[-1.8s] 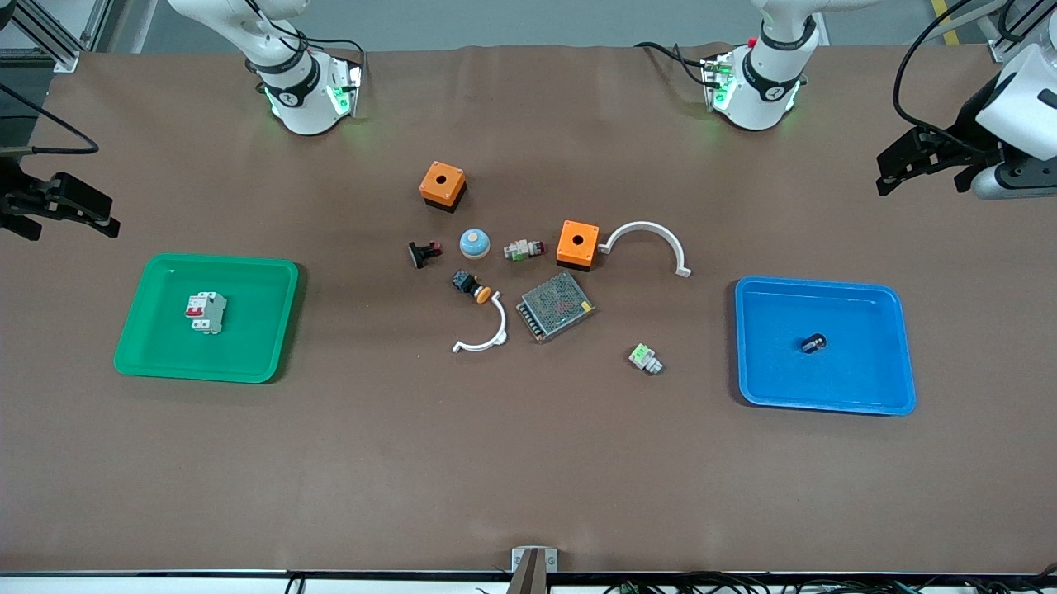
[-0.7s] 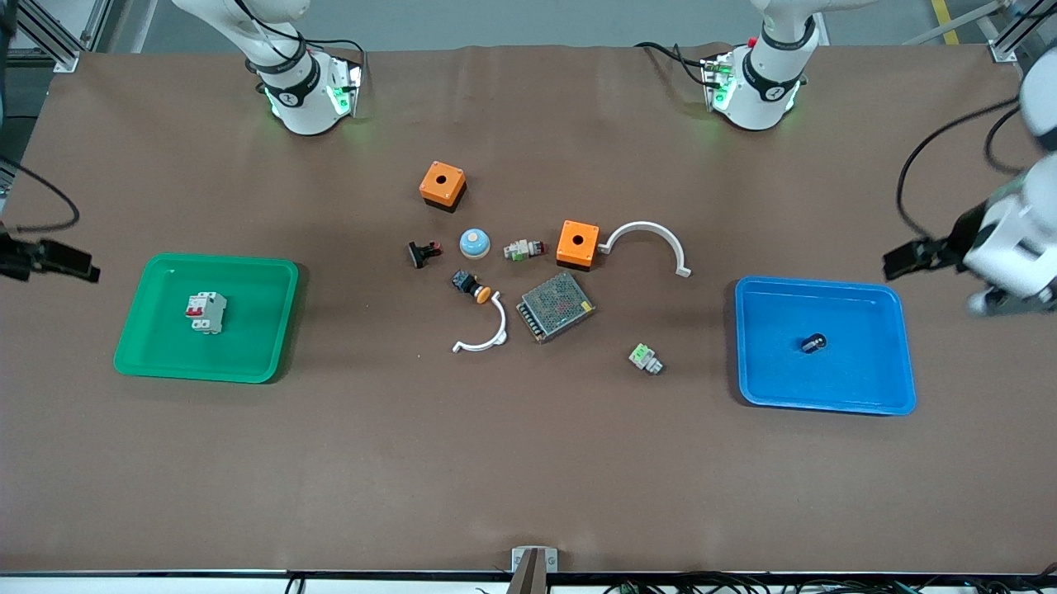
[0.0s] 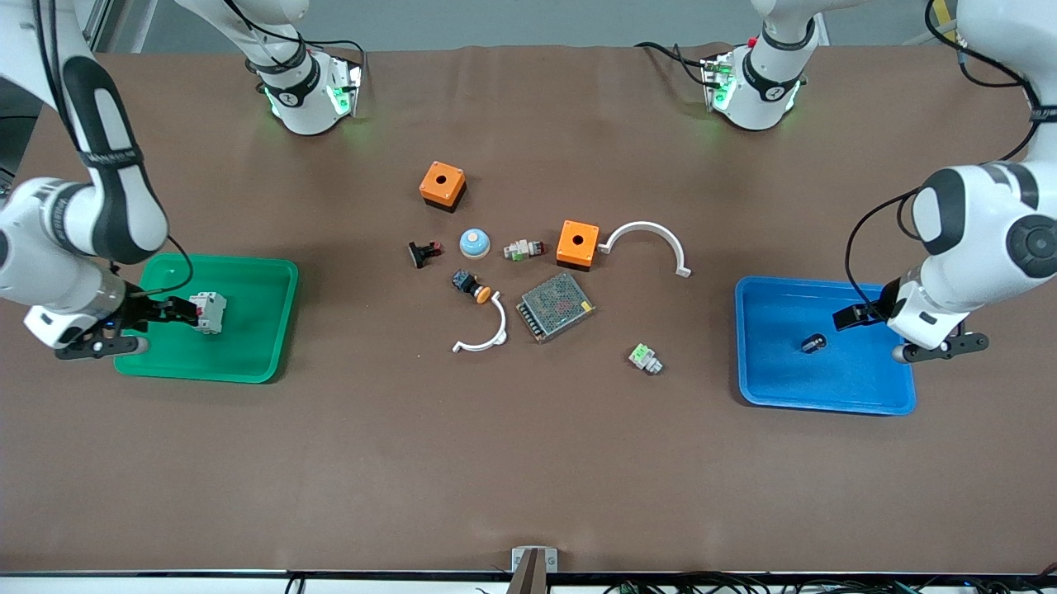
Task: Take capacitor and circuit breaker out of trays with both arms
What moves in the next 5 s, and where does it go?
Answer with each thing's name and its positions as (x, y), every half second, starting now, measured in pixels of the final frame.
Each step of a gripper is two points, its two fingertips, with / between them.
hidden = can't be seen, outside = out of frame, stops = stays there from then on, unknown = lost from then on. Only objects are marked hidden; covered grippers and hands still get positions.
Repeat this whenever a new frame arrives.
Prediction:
white circuit breaker with red switches: (205, 312) (205, 312) (202, 311) (203, 310) (259, 313) (377, 311) (443, 314) stops
small black capacitor: (813, 343) (813, 343) (812, 342) (811, 342) (809, 348) (723, 323) (648, 300) (622, 294) (632, 301) (642, 302) (642, 302)
robot's left gripper: (839, 326)/(886, 317) (818, 334)/(862, 326) (804, 344)/(841, 337) (802, 344)/(827, 340) (802, 355)/(818, 353) (738, 339)/(755, 337) (639, 300)/(655, 295) (629, 297)/(643, 292) (629, 310)/(655, 299) (682, 344)/(726, 320) (834, 363)/(884, 337)
robot's right gripper: (143, 327)/(190, 321) (169, 320)/(212, 314) (183, 315)/(214, 309) (183, 312)/(202, 308) (240, 314)/(264, 311) (431, 303)/(451, 304) (433, 312)/(452, 314) (428, 311)/(447, 314) (428, 314)/(446, 317) (424, 314)/(449, 318) (385, 268)/(433, 275)

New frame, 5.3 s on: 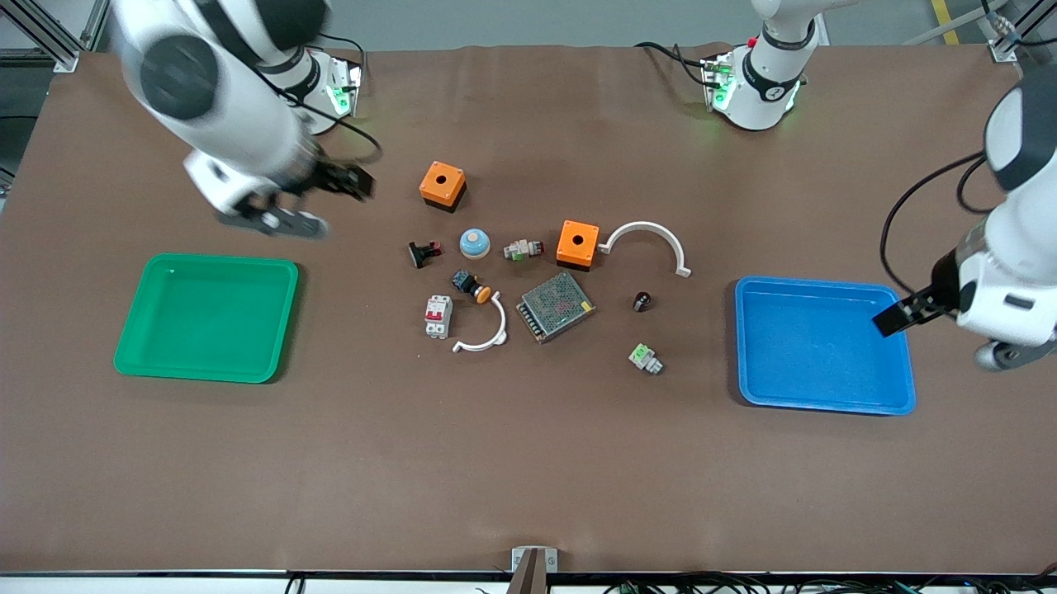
robot's left gripper: (884, 329)/(944, 303) (930, 304)/(1002, 289) (965, 241)/(1042, 232) (959, 205)/(1030, 195) (961, 195)/(1031, 185) (918, 184)/(988, 177) (886, 181)/(957, 178) stops
robot's right gripper: (299, 184)/(358, 193) (149, 190)/(209, 190) (77, 209)/(141, 206) (61, 232)/(129, 229) (42, 234)/(113, 232) (23, 231)/(97, 229) (28, 232)/(103, 229) (17, 232)/(91, 231) (3, 233)/(77, 235) (12, 237)/(84, 238) (12, 237)/(84, 238)

